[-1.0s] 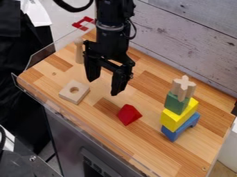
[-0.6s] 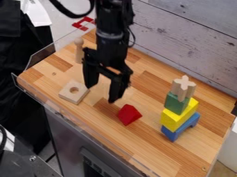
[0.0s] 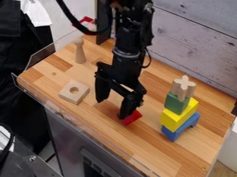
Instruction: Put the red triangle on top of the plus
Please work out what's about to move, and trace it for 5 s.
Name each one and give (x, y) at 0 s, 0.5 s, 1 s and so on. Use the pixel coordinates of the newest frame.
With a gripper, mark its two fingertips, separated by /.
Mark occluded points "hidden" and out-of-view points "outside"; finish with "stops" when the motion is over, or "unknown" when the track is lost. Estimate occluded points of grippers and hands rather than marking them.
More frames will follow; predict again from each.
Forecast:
red triangular block: (129, 115) (129, 115) (129, 115) (126, 102) (123, 90) (120, 77) (125, 49) (164, 64) (187, 72) (188, 75) (189, 79)
black robot gripper: (101, 100)/(123, 117) (103, 105)/(125, 124) (103, 111)/(123, 132) (102, 102)/(121, 120) (102, 93)/(119, 107) (102, 84)/(117, 95) (104, 57)/(122, 71) (141, 68)/(158, 83) (164, 75)/(181, 89) (164, 75)/(185, 93) (164, 76)/(189, 96)

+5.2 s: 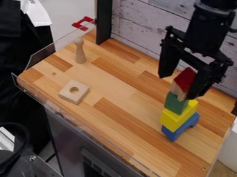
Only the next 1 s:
black robot gripper: (164, 76)/(191, 98) (150, 55)/(180, 74) (107, 44)/(134, 59)

